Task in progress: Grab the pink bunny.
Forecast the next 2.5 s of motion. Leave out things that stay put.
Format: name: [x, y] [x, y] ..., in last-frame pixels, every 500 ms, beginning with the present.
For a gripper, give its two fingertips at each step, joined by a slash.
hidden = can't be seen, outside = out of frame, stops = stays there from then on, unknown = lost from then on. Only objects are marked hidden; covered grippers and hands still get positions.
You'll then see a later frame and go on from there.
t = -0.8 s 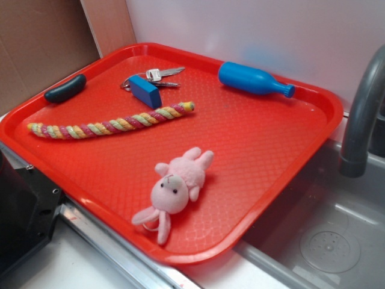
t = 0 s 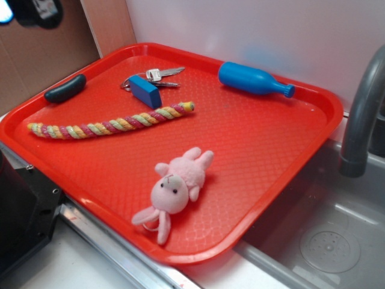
pink plush bunny: [175, 190] [175, 190] [175, 190] [186, 190] [191, 191] [130, 116]
robot's right gripper: [14, 19]/[51, 21] [87, 85]/[137, 87] [139, 151]/[193, 161] [160, 193]/[211, 209] [174, 194]/[214, 206] [124, 101]/[155, 106]

